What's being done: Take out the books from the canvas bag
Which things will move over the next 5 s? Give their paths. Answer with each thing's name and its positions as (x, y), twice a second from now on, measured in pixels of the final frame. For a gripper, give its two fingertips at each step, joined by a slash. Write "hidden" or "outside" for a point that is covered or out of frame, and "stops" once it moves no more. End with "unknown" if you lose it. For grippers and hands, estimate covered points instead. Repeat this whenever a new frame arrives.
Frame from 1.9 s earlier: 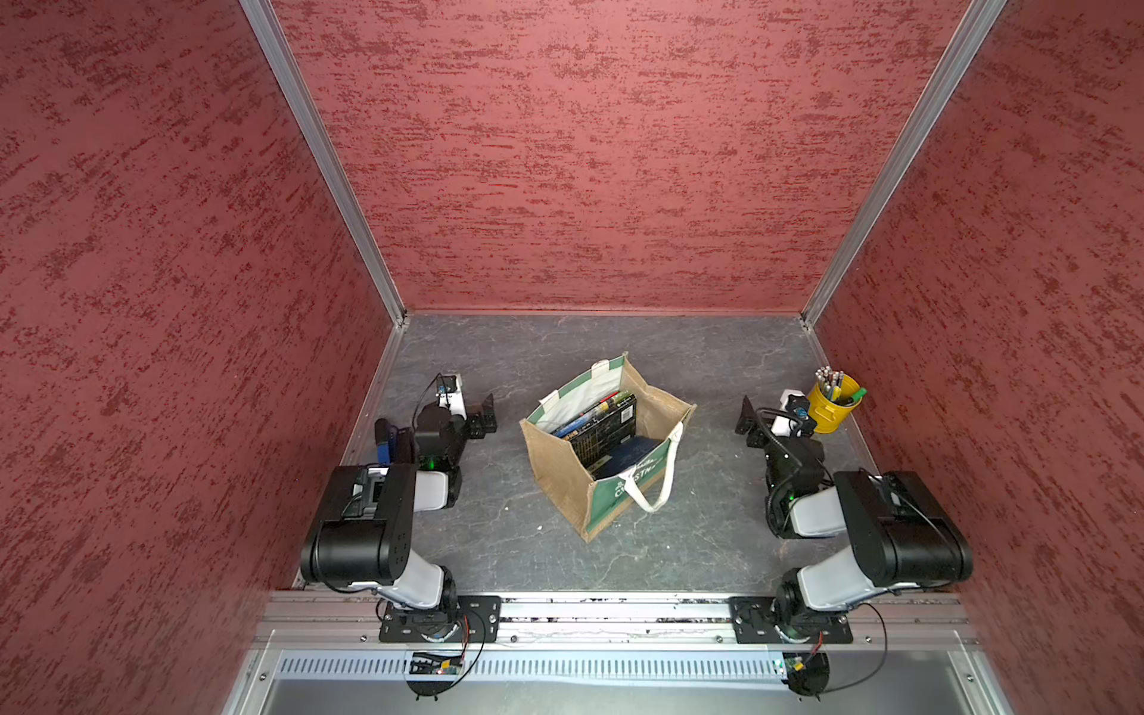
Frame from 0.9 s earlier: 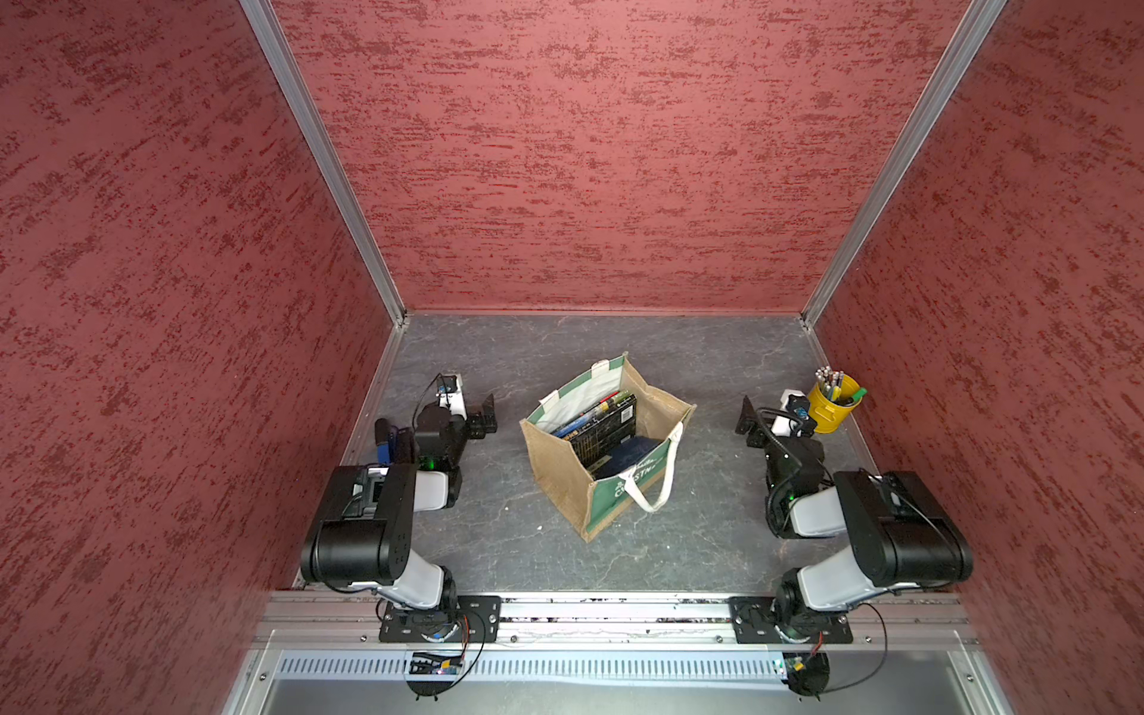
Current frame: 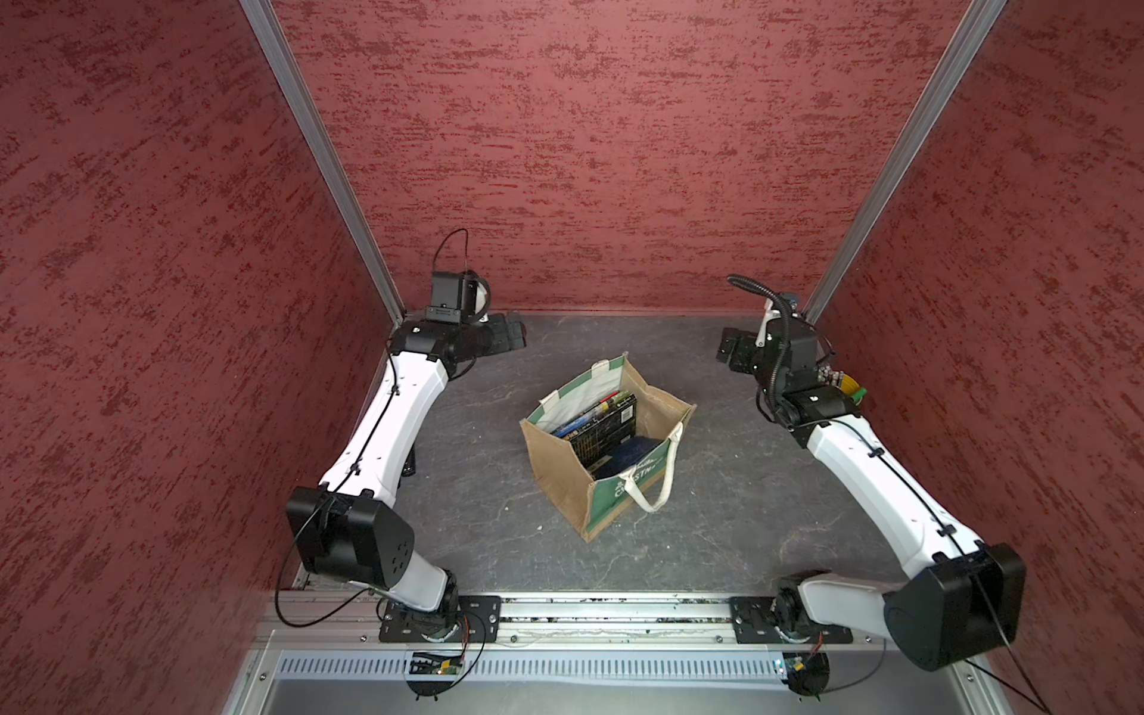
black book with yellow lettering: (604, 438) (604, 438) (604, 438) (603, 445) (601, 451) (593, 455) (581, 458) stops
pink book with red figure: (588, 425) (588, 425) (588, 425) (586, 434) (584, 442) (575, 449) (561, 456) stops
blue and green landscape book: (595, 431) (595, 431) (595, 431) (593, 439) (591, 447) (582, 453) (570, 458) stops
robot's left gripper: (481, 340)/(524, 330) (530, 363)/(570, 356) (557, 387)/(591, 386) (579, 411)/(579, 411) (574, 421)/(575, 421) (562, 441)/(573, 439) (544, 421)/(567, 415) (558, 415)/(565, 413) stops
robot's right gripper: (725, 331)/(772, 340) (674, 338)/(719, 341) (625, 354)/(659, 357) (621, 394)/(655, 404) (660, 406)/(691, 424) (645, 389)/(652, 391) (612, 354)/(633, 360) (590, 439)/(607, 442) (578, 426)/(591, 429) stops

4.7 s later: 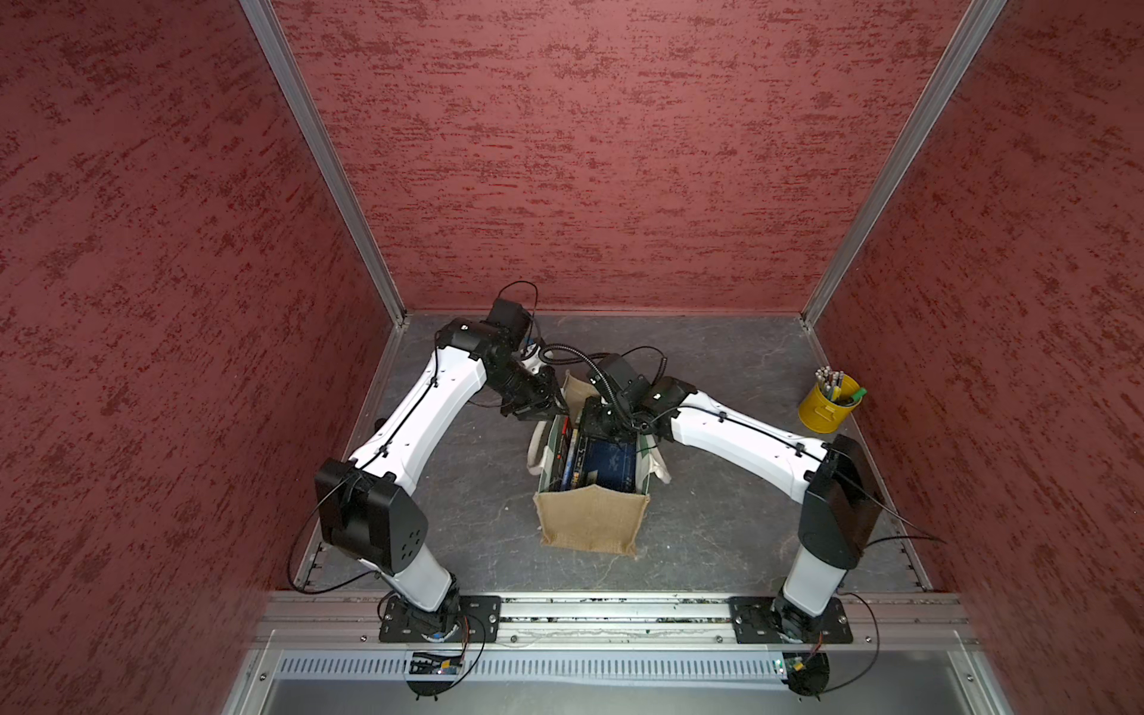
black book with yellow lettering: (581, 458) (586, 458) (591, 458) (594, 454) (592, 440) (603, 397) (655, 332) (703, 333) (696, 377) (702, 382) (707, 389)
robot's right gripper: (584, 427)/(591, 429) (582, 427)/(597, 431) (589, 429)/(594, 430) (589, 419)/(594, 420) (589, 397)/(595, 398) (612, 338)/(617, 340) (688, 282)/(692, 286) (723, 310)/(725, 314) (723, 359)/(725, 362) (732, 364)/(734, 368) (738, 376)/(740, 380)

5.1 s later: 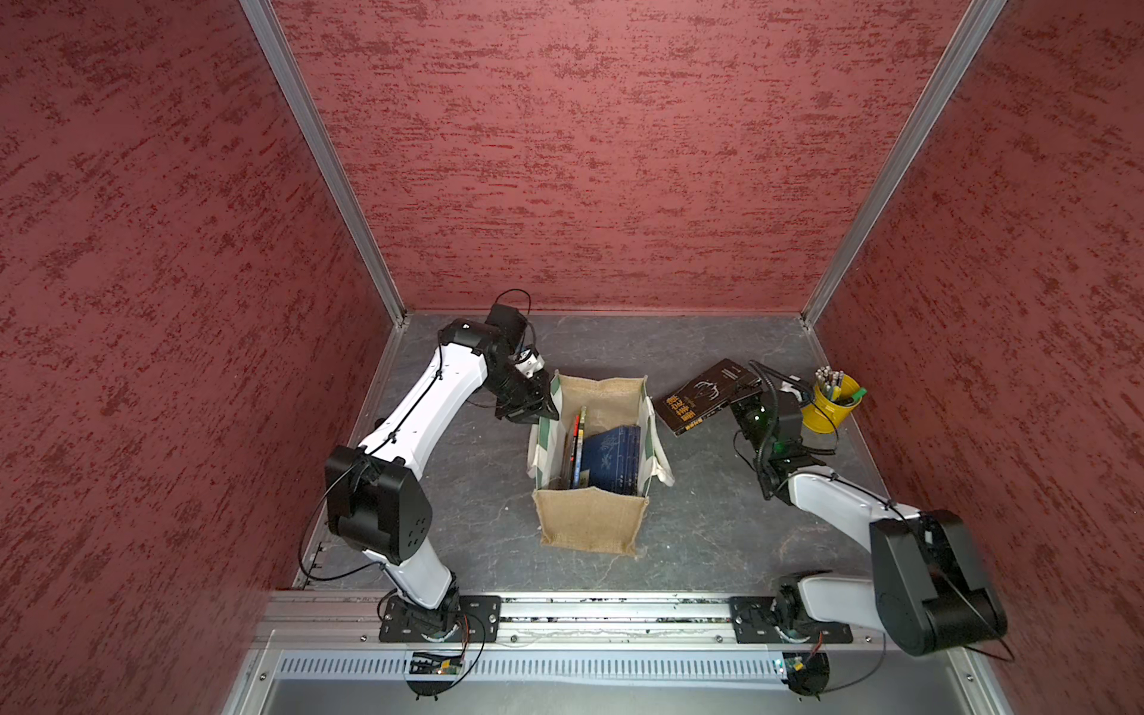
robot's right gripper: (737, 383)/(739, 387) (752, 401)/(754, 405) (750, 389)/(760, 415) (687, 385)/(707, 407) (580, 391)/(604, 398) (577, 416)/(598, 419) (580, 434)/(585, 435) (584, 424)/(589, 424) (574, 422)/(586, 425) (571, 423)/(574, 423) (570, 427)/(573, 428)

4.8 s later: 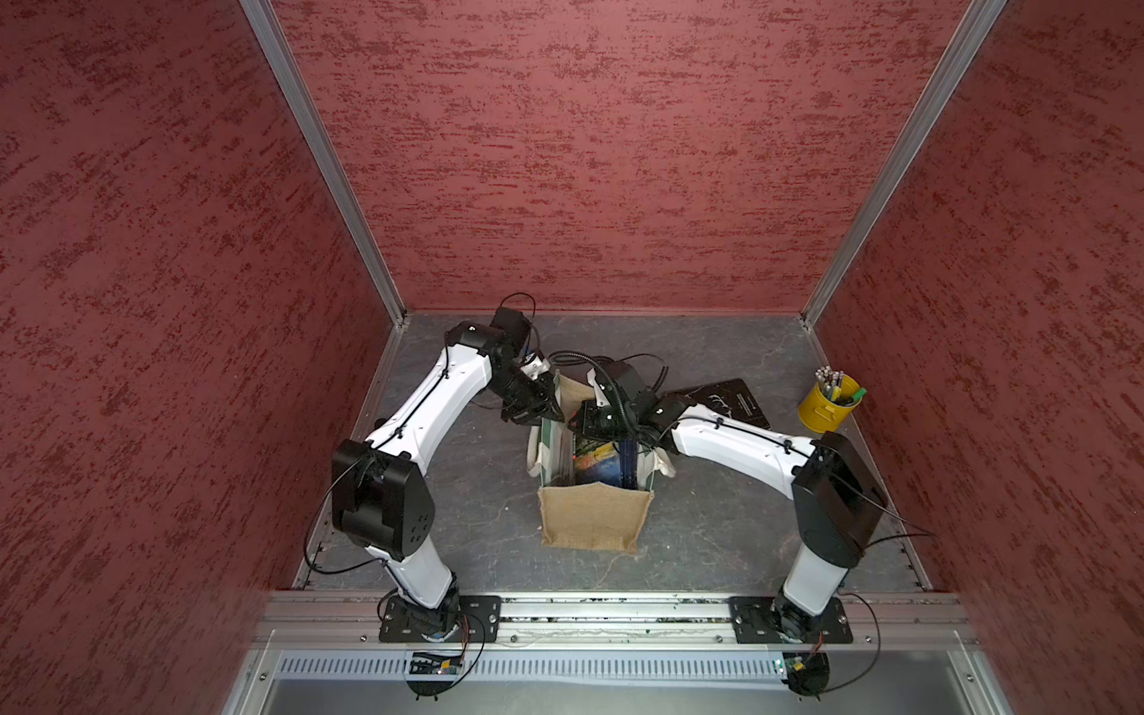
pink book with red figure: (567, 458) (565, 454) (570, 448) (582, 436) (603, 413) (663, 365) (722, 384) (729, 456) (722, 490) stops
robot's right gripper: (569, 426)/(574, 427) (561, 422)/(569, 423) (573, 421)/(574, 421) (582, 400)/(583, 400) (609, 378)/(611, 378) (712, 298)/(713, 299) (784, 358)/(784, 359) (777, 450)/(778, 451) (769, 481)/(781, 513) (706, 360)/(732, 381) (569, 387)/(596, 387)

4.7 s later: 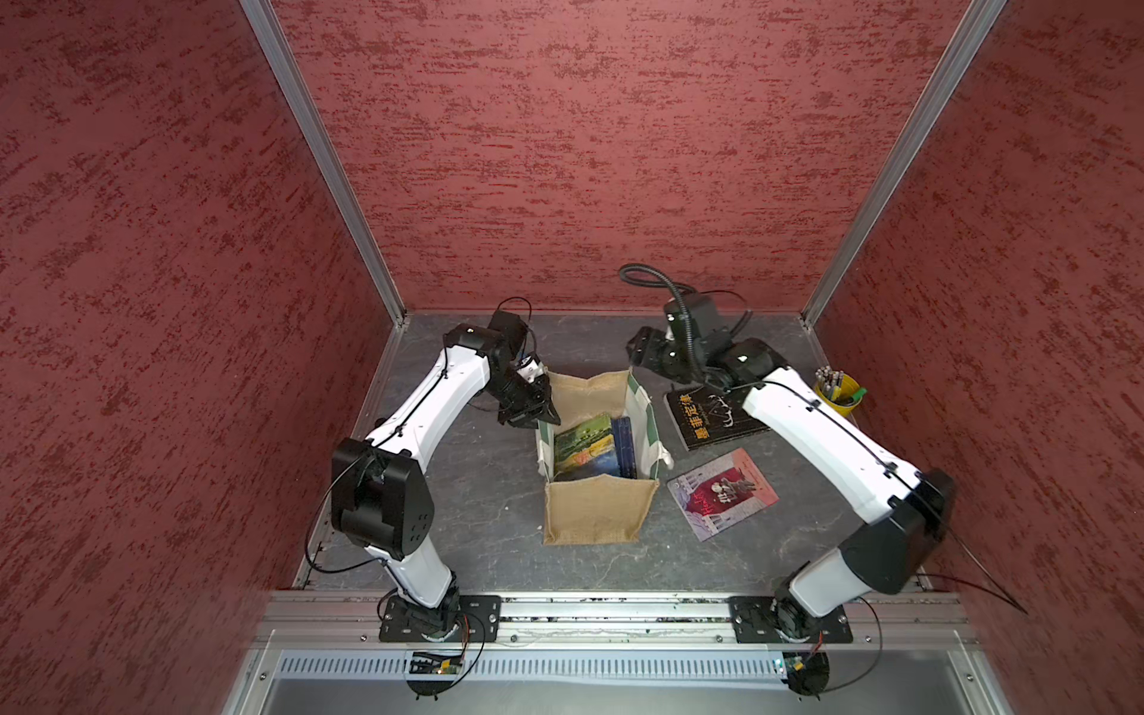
blue and green landscape book: (584, 450) (580, 452) (576, 453) (573, 447) (572, 435) (603, 397) (655, 341) (669, 320) (650, 342) (639, 353) (635, 355)
stack of dark blue books: (618, 458) (610, 461) (601, 465) (594, 466) (590, 465) (585, 464) stops
robot's right gripper: (628, 347)/(656, 358) (574, 415)/(600, 413) (578, 447)/(610, 447) (573, 447)/(575, 447) (579, 421)/(581, 422) (598, 386)/(600, 386) (711, 295)/(712, 297) (696, 311)/(697, 313) (679, 342)/(680, 344) (665, 328)/(676, 351) (635, 354)/(652, 372)

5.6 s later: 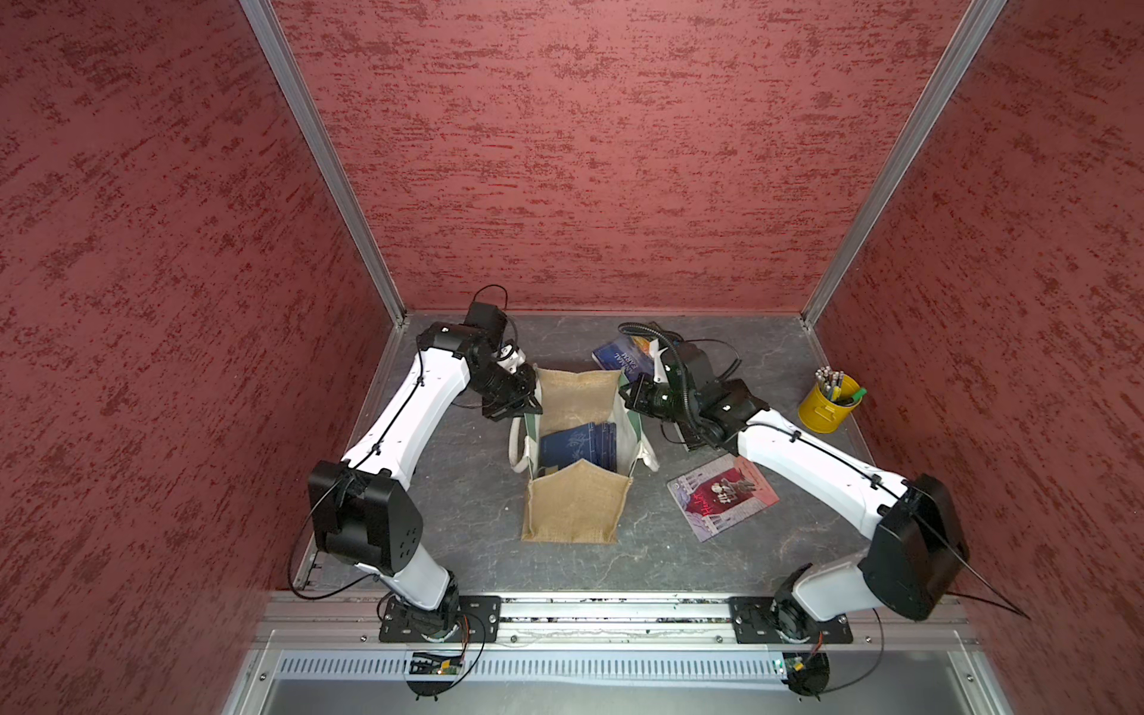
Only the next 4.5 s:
tan canvas bag with green sides: (579, 456) (572, 393) (570, 428) (568, 463) stops
stack of dark blue books: (577, 459) (572, 395) (571, 434) (570, 474) stops
robot's left gripper: (540, 412)/(540, 412) (529, 363)/(529, 363) (520, 375)/(520, 375) (533, 419)/(534, 418) stops
robot's right gripper: (621, 391)/(621, 391) (609, 338)/(610, 338) (605, 348)/(606, 348) (623, 398)/(638, 403) (570, 372)/(591, 374) (567, 436)/(591, 439) (563, 436)/(587, 436) (553, 425)/(575, 420) (568, 472)/(595, 466) (563, 484)/(586, 484)

